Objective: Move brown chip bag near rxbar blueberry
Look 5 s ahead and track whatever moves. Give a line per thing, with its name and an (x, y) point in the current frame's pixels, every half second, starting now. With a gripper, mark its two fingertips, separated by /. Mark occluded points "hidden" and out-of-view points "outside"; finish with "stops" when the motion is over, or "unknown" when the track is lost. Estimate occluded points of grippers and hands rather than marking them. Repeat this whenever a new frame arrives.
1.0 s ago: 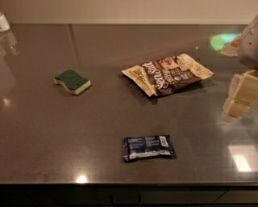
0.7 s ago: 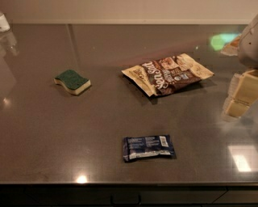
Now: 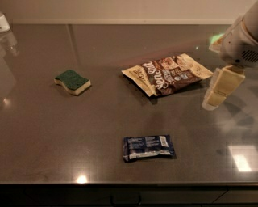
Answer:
brown chip bag: (167, 74) (167, 74) (167, 74) (167, 74) (167, 74) (167, 73) (166, 71) (166, 70) (167, 70) (166, 72) (163, 79)
robot gripper: (207, 108)/(210, 48) (202, 101)/(206, 47) (198, 95)/(202, 45) (196, 98)/(195, 50) (193, 99)/(191, 55) (191, 90)/(190, 60) (189, 81)/(189, 65) (187, 74)/(188, 68) (187, 73)/(188, 68) (183, 76)/(185, 70) (177, 82)/(179, 77)

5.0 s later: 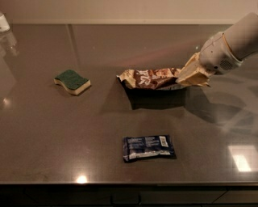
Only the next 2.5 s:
brown chip bag: (163, 79) (163, 86) (163, 92) (164, 96) (163, 99) (159, 109)
robot gripper: (177, 82)/(179, 77) (177, 87)/(179, 82) (178, 92)/(180, 86) (178, 96)/(180, 90) (177, 100)/(180, 93) (185, 118)/(178, 79)

